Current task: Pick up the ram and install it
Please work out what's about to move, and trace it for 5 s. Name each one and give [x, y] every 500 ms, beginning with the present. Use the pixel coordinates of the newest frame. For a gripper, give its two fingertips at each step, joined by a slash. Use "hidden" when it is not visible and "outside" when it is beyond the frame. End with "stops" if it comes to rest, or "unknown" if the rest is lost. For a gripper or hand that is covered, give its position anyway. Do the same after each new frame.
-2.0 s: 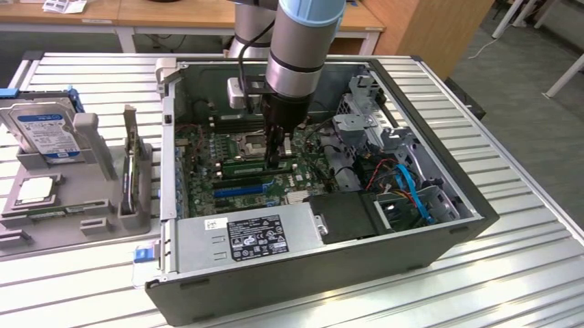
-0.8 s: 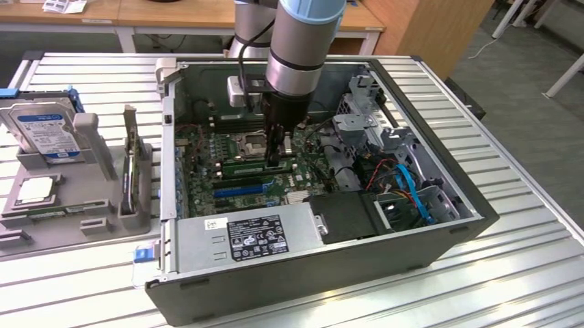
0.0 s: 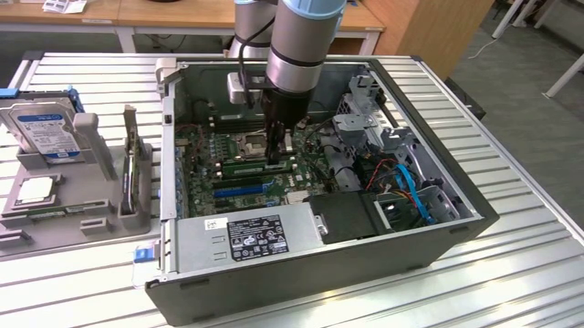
black robot gripper: [273, 164]/[271, 156] [273, 162]/[271, 154] [273, 160]/[272, 152] [274, 159]/[272, 150] [274, 157]/[272, 149] [275, 155]/[273, 147] [275, 154]/[273, 146] [276, 152]/[274, 144] stops

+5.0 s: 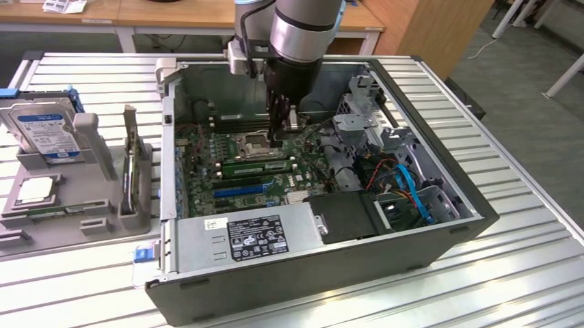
black robot gripper: [276, 148]/[274, 139] [276, 145]/[274, 137] [277, 142]/[275, 134] [277, 139]/[276, 131] [278, 137]/[276, 129] [278, 135]/[276, 127] stops

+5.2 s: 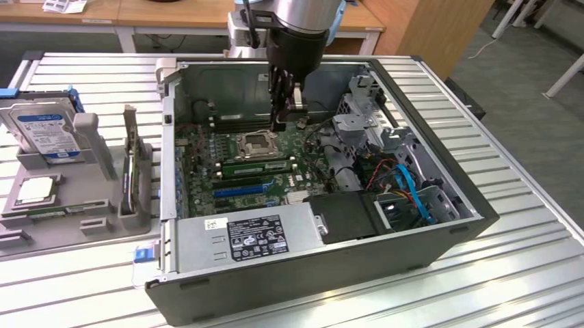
black robot gripper: [278, 131]/[276, 123] [278, 130]/[276, 124] [278, 129]/[277, 125] [278, 128]/[277, 126] [280, 128]/[279, 126] [283, 128]/[282, 126] [288, 128]/[287, 126] [293, 128]/[292, 126] stops

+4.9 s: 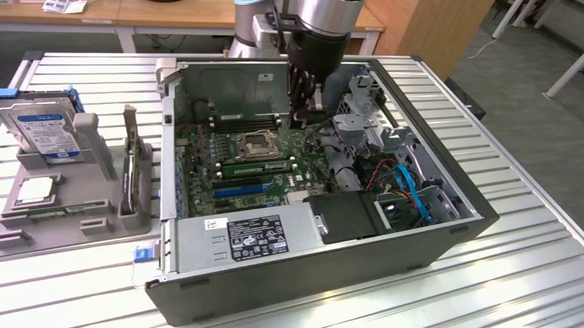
black robot gripper: [296, 128]/[295, 126] [295, 132]/[294, 129] [294, 136]/[293, 133] [293, 139]/[292, 136] [293, 141]/[292, 138] [292, 143]/[291, 140] [292, 144]/[291, 142] [291, 146]/[290, 143] stops

